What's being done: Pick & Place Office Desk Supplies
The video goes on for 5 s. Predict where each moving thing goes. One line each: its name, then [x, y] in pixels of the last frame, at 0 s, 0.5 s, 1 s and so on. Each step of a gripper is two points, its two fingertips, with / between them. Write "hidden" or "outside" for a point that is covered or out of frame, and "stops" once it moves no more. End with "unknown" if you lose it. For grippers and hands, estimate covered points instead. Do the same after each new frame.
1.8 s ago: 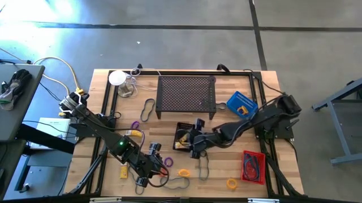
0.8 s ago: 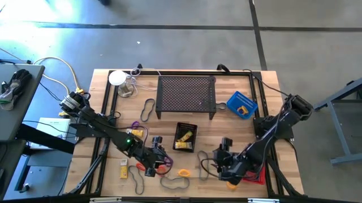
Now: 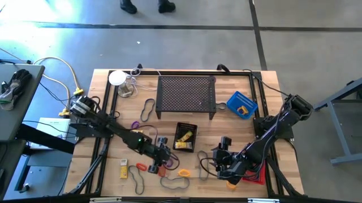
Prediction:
purple plastic ring: [168, 162] [168, 162] [168, 161] [164, 158] [167, 169] [178, 164] [185, 157] stops
robot's left gripper: [169, 156]/[167, 163] [169, 153]/[168, 159] [167, 154]/[167, 155] [163, 153]/[163, 153] [164, 169]/[164, 169] [180, 155]/[180, 155] [183, 154]/[183, 154] stops
robot's right gripper: [210, 162]/[212, 151] [210, 162]/[211, 151] [210, 162]/[211, 151] [210, 162]/[211, 151] [209, 164]/[210, 152] [198, 158]/[201, 147] [188, 156]/[191, 146] [187, 161]/[189, 150] [184, 162]/[185, 152] [184, 157]/[184, 156] [184, 157]/[184, 156]

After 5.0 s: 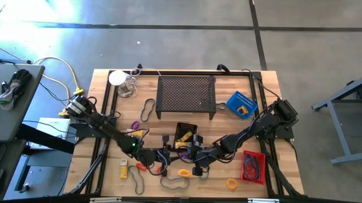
purple plastic ring: [184, 156] hidden [230, 129] hidden hidden hidden hidden [235, 107] stops
robot's left gripper: [183, 153]/[183, 157] [181, 155]/[181, 162] [181, 156]/[181, 163] [183, 159]/[182, 166] [184, 157]/[183, 164] [184, 157]/[183, 164] [180, 155]/[180, 162] [161, 142]/[163, 149] [141, 129]/[146, 133] [140, 131]/[142, 137] [140, 132]/[141, 138]
robot's right gripper: [184, 157]/[184, 156] [198, 149]/[198, 148] [232, 128]/[232, 128] [244, 111]/[244, 111] [246, 105]/[246, 105] [233, 104]/[240, 102] [217, 110]/[222, 104] [208, 146]/[208, 136] [204, 161]/[202, 150] stops

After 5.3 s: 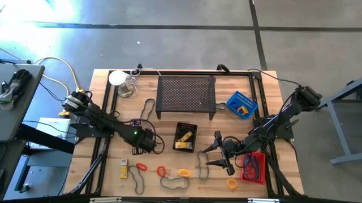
small yellow and white box: hidden hidden hidden [134, 133] hidden hidden hidden hidden hidden [158, 154] [167, 160]
robot's left gripper: [139, 133]/[140, 139] [140, 132]/[140, 138] [141, 131]/[140, 140] [141, 130]/[140, 140] [141, 127]/[142, 137] [140, 128]/[141, 138] [140, 130]/[141, 138] [141, 131]/[141, 137] [145, 133]/[146, 138] [161, 147]/[160, 154] [172, 158]/[170, 165]

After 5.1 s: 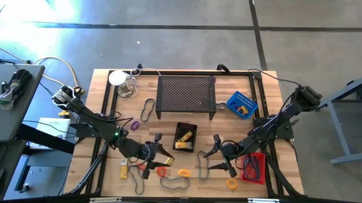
small yellow and white box: [169, 161] [180, 171] [184, 175] [185, 176] [186, 176] [186, 176] [186, 176] [186, 176] [184, 153] [184, 145] [183, 138]
robot's left gripper: [174, 159]/[171, 166] [183, 169]/[180, 176] [187, 174]/[183, 181] [188, 171]/[185, 178] [188, 171]/[185, 179] [188, 171]/[185, 179] [187, 173]/[184, 181] [187, 173]/[183, 182] [183, 167]/[182, 176] stops
robot's right gripper: [207, 168]/[203, 158] [199, 166]/[195, 156] [192, 178]/[187, 168] [190, 180]/[185, 171] [189, 178]/[187, 175] [189, 178]/[187, 176] [189, 178]/[188, 176] [189, 177]/[188, 175] [188, 157]/[188, 155] [189, 148]/[189, 146] [190, 143]/[190, 141]

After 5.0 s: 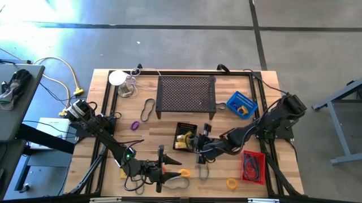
small yellow and white box: [183, 138] [185, 132] [184, 132] [184, 128] [186, 126] [186, 125] [186, 125] [186, 125] [186, 125] [186, 126] [185, 128]
robot's left gripper: [181, 166]/[181, 175] [181, 166]/[181, 175] [182, 164]/[181, 174] [182, 164]/[181, 174] [181, 164]/[181, 173] [181, 164]/[181, 173] [181, 164]/[181, 173] [181, 164]/[181, 173] [175, 175]/[174, 184] stops
robot's right gripper: [190, 143]/[190, 141] [192, 136]/[193, 134] [189, 138]/[190, 136] [189, 133]/[190, 131] [193, 131]/[194, 129] [193, 130]/[193, 128] [194, 130]/[194, 129] [194, 130]/[195, 129] [194, 130]/[195, 129] [192, 131]/[193, 129] [190, 134]/[191, 132]

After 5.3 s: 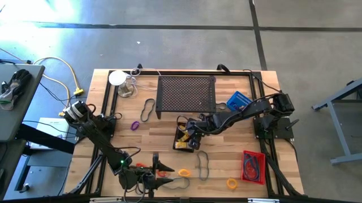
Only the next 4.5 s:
robot's left gripper: [174, 172]/[173, 181] [174, 172]/[173, 181] [173, 172]/[172, 180] [170, 175]/[168, 184] [165, 175]/[162, 183] [160, 164]/[158, 173] [147, 162]/[146, 170] [145, 164]/[143, 172] [146, 161]/[144, 169] [145, 160]/[144, 167]
robot's right gripper: [190, 136]/[191, 131] [183, 142]/[185, 135] [178, 153]/[179, 145] [178, 148]/[179, 140] [195, 145]/[199, 137] [204, 142]/[209, 135] [202, 144]/[206, 137] [198, 147]/[202, 139] [198, 150]/[201, 142] [198, 154]/[201, 146]

